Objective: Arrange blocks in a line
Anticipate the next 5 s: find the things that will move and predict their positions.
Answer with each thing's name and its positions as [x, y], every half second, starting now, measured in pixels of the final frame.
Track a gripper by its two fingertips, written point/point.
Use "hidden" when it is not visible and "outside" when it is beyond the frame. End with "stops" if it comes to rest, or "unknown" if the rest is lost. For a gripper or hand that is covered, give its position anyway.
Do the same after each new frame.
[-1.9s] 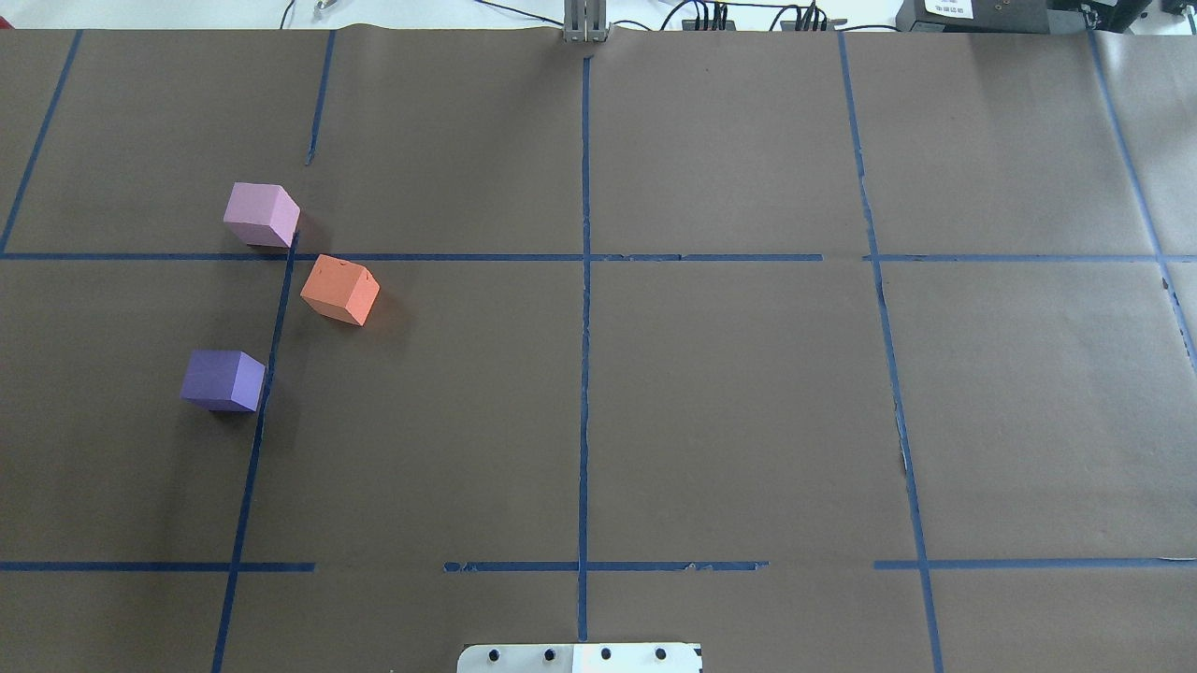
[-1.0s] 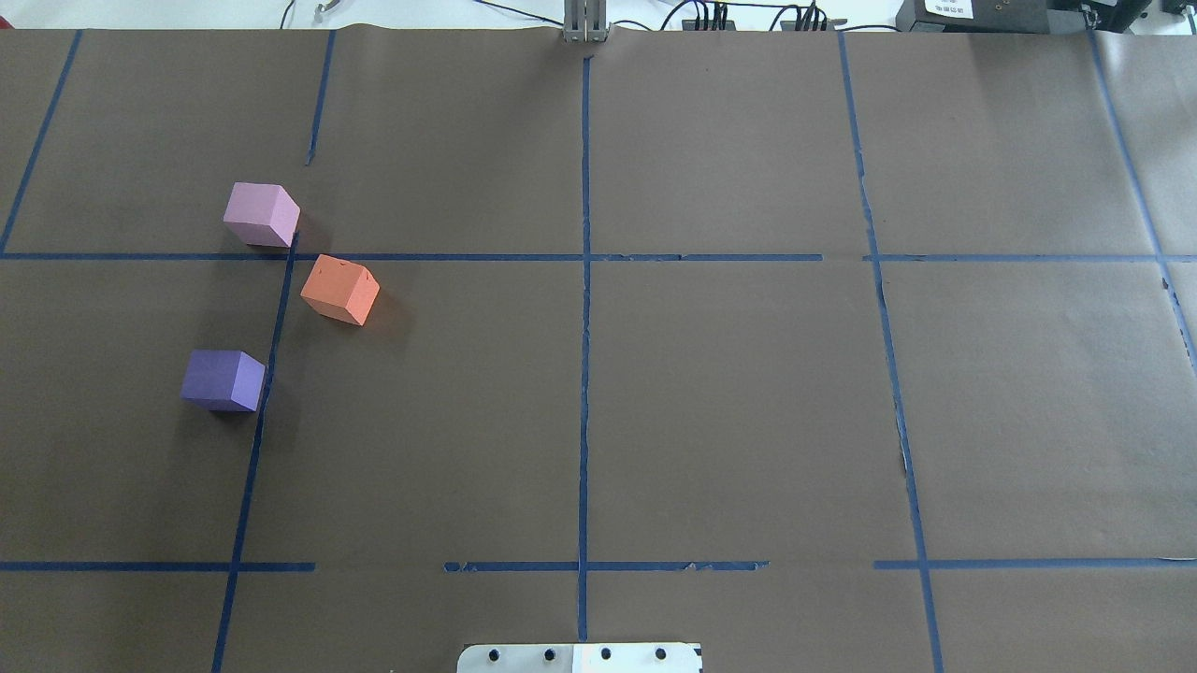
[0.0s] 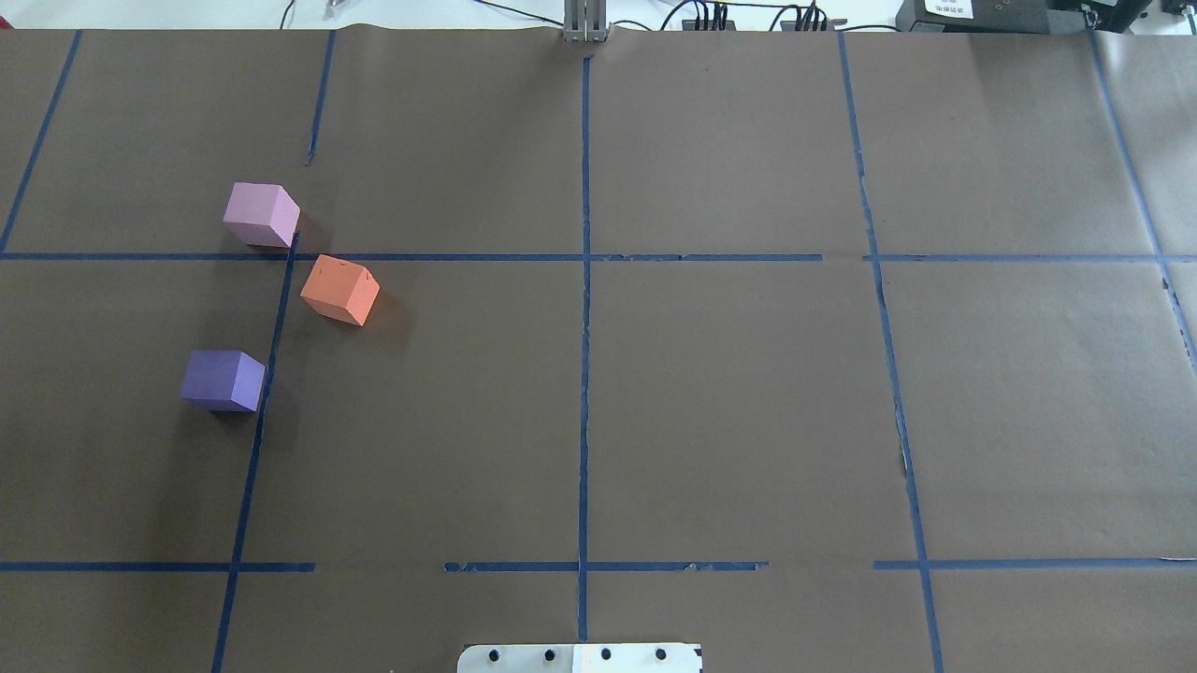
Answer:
orange block: [340, 290] [340, 290] [340, 290] [340, 290] [340, 290] [340, 290] [340, 290] [340, 290] [340, 290] [345, 291] [291, 275]
robot's left gripper: outside outside [37, 225]/[105, 228] [188, 241]/[253, 242] [263, 265]/[327, 270] [296, 286]/[359, 295] [295, 281]/[357, 294] [303, 292]/[364, 306] [310, 292]/[370, 307] [321, 295]/[370, 307] [314, 272]/[354, 281]

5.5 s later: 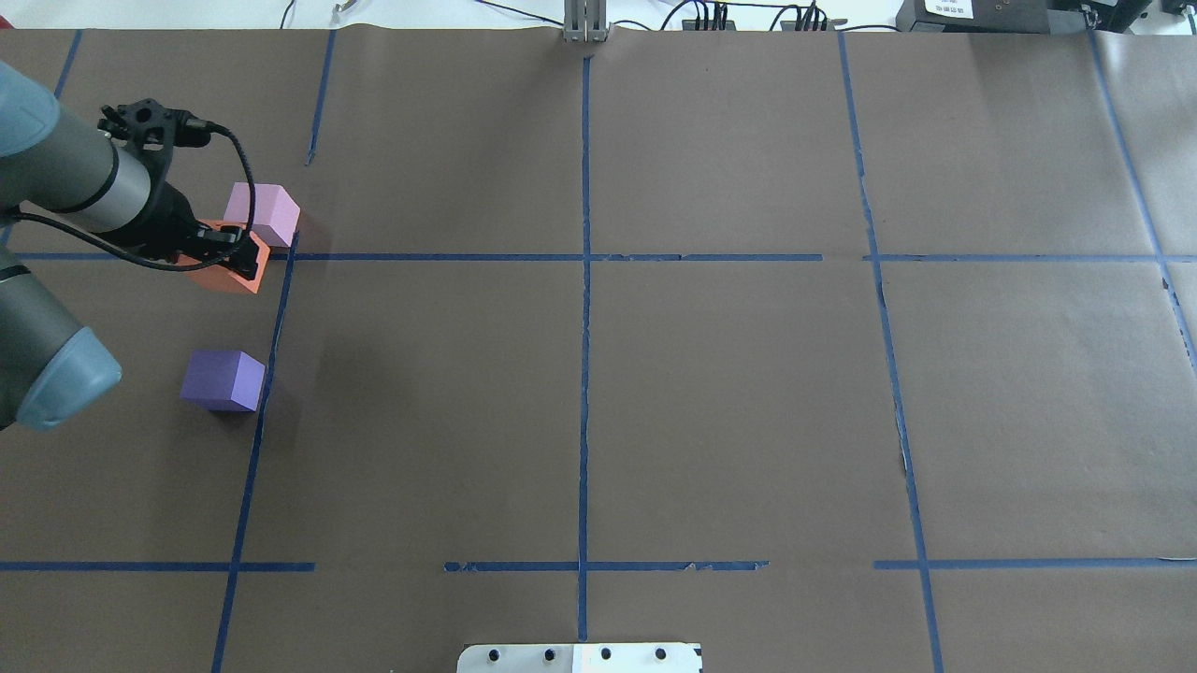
orange block: [224, 256] [197, 280] [217, 276] [224, 284] [224, 289] [230, 286] [235, 284] stops
robot's left gripper: [205, 268]/[250, 274] [173, 290]/[216, 298] [198, 283]/[239, 289] [207, 292]/[248, 297] [207, 297]/[247, 302] [211, 296]/[251, 300] [218, 291]/[258, 295] [219, 291]/[259, 293] [219, 292]/[260, 294] stops

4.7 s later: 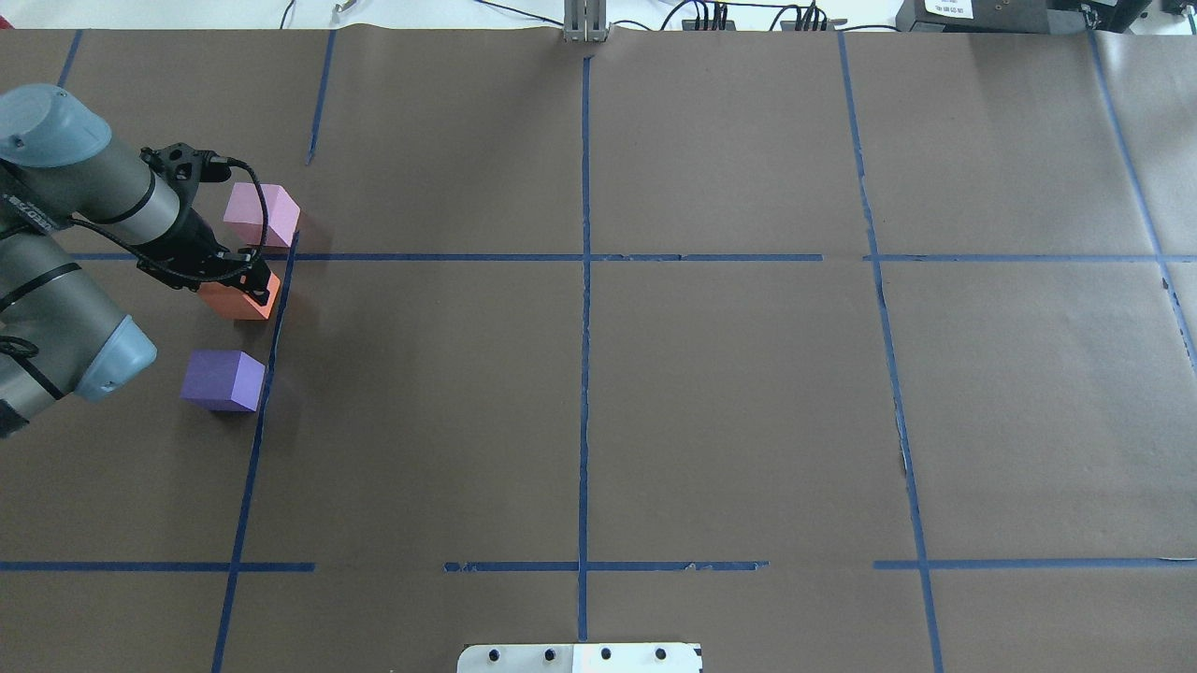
robot's left gripper: [222, 297]/[262, 299] [224, 300]/[263, 302] [217, 300]/[268, 303] [210, 297]/[273, 300] [206, 289]/[270, 292] [184, 267]/[251, 268] [129, 230]/[201, 235] outside/[41, 221] outside outside outside

